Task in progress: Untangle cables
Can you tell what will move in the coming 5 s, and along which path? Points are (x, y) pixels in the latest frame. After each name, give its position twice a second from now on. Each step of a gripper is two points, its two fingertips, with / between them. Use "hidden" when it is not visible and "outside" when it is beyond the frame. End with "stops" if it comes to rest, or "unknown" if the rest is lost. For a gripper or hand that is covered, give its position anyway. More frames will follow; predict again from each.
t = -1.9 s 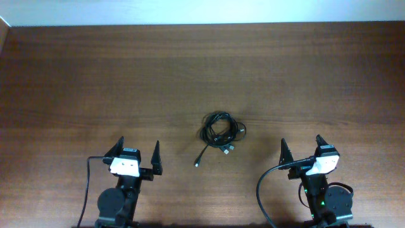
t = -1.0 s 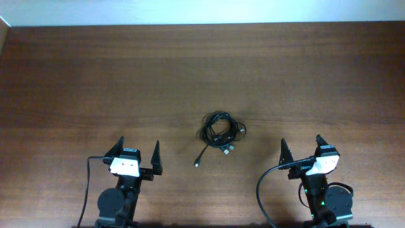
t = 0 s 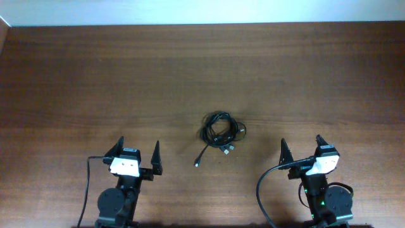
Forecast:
robot's left gripper: (124, 138)/(157, 142) (124, 138)/(157, 142) (124, 138)/(157, 142) (122, 135)/(156, 139) (78, 150)/(132, 166) (96, 103)/(144, 116) (102, 109)/(147, 121) (105, 115)/(147, 126) (139, 123)/(139, 123) (166, 113)/(166, 113) (185, 126)/(185, 126)

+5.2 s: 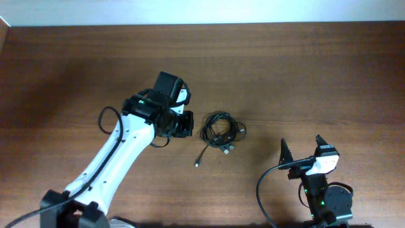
robot's left gripper: (186, 129)/(187, 129) (180, 128)/(194, 127) (185, 115)/(195, 114) (185, 126)/(186, 126) (184, 123)/(188, 123) (189, 119)/(199, 117) (198, 123)/(203, 123) (200, 127)/(200, 127) (197, 118)/(202, 118) (194, 120)/(209, 118) (202, 123)/(202, 123)

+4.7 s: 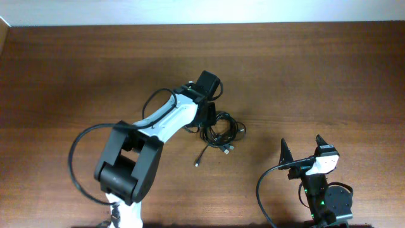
black cable bundle: (220, 132) (209, 132) (199, 133) (207, 133) (215, 133) (216, 133) (215, 134) (214, 135) (219, 138) (228, 143) (234, 148)
robot's left gripper: (196, 120)/(209, 119) (185, 121)/(185, 121) (183, 118)/(191, 119) (195, 120)/(195, 120) (211, 117)/(211, 117) (208, 117)/(208, 117) (208, 117)/(208, 117) (207, 118)/(207, 118) (207, 120)/(207, 120) (227, 128)/(227, 128) (238, 130)/(238, 130)
robot's right gripper: (283, 140)/(316, 136) (283, 140)/(316, 136) (283, 140)/(316, 136) (283, 140)/(316, 136) (283, 140)/(316, 136) (283, 140)/(316, 136) (283, 140)/(316, 136) (283, 140)/(316, 136) (283, 140)/(316, 136) (275, 146)/(298, 135) (250, 151)/(275, 154)

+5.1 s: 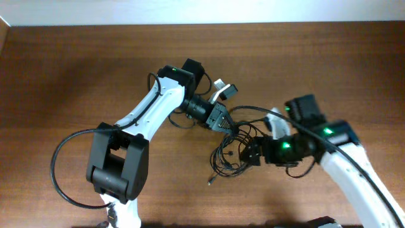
black cable bundle: (235, 149) (231, 137) (235, 131) (245, 133) (254, 135) (257, 136) (243, 138) (234, 138) (233, 137) (242, 139) (251, 140)
robot's left gripper: (238, 131)/(238, 131) (214, 121)/(214, 121) (200, 127)/(200, 127) (161, 135)/(161, 135) (180, 133)/(181, 132) (185, 135)/(186, 135) (198, 134)/(201, 133) (237, 133)/(241, 134) (240, 139)/(240, 139) (215, 142)/(224, 145) (207, 140)/(218, 143)
robot's right gripper: (242, 157)/(266, 159) (252, 156)/(252, 156) (272, 142)/(273, 142) (277, 142)/(293, 143) (246, 142)/(257, 139) (251, 142)/(261, 140) (237, 125)/(237, 125) (243, 122)/(243, 122) (242, 122)/(242, 123) (271, 136)/(271, 136) (293, 133)/(295, 134)

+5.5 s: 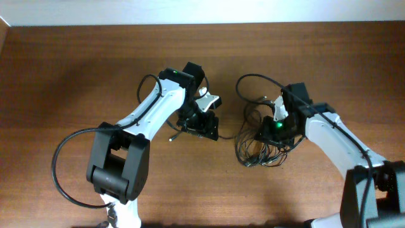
black cable bundle: (259, 141) (260, 142) (260, 143) (253, 141) (234, 131) (224, 133) (201, 136) (187, 138) (186, 138) (186, 139) (195, 129)
robot's left gripper: (203, 136)/(217, 139) (204, 134)/(218, 137) (204, 133)/(218, 136) (204, 134)/(222, 137) (231, 135)/(242, 136) (221, 137)/(235, 140) (174, 130)/(193, 130) (169, 137)/(194, 139) (172, 133)/(193, 136) (157, 130)/(185, 135) (172, 137)/(172, 137)
robot's right gripper: (256, 138)/(263, 140) (250, 146)/(255, 148) (249, 142)/(253, 143) (240, 149)/(240, 149) (239, 128)/(239, 128) (239, 124)/(239, 124) (258, 103)/(258, 103) (254, 126)/(260, 127) (232, 152)/(241, 152) stops

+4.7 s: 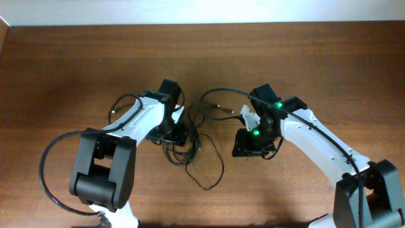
black cable bundle: (186, 139) (201, 123) (212, 125) (212, 133) (221, 134) (239, 137) (271, 137) (261, 147) (245, 161) (241, 156) (235, 148)
robot's left gripper: (159, 141)/(182, 146) (185, 118)/(185, 118) (202, 122)/(202, 122) (195, 132)/(195, 132) (207, 132)/(207, 132) (196, 128)/(196, 128) (139, 132)/(151, 126) (155, 130)/(170, 128) (166, 135)/(183, 135) (225, 163)/(241, 171) (207, 143)/(212, 144)
robot's right gripper: (234, 155)/(243, 155) (224, 144)/(228, 144) (224, 129)/(228, 129) (223, 141)/(230, 141) (221, 123)/(229, 123) (241, 126)/(254, 127) (286, 131)/(303, 134) (223, 154)/(237, 153) (261, 136)/(280, 140) (283, 145)/(305, 154) (263, 149)/(283, 156)

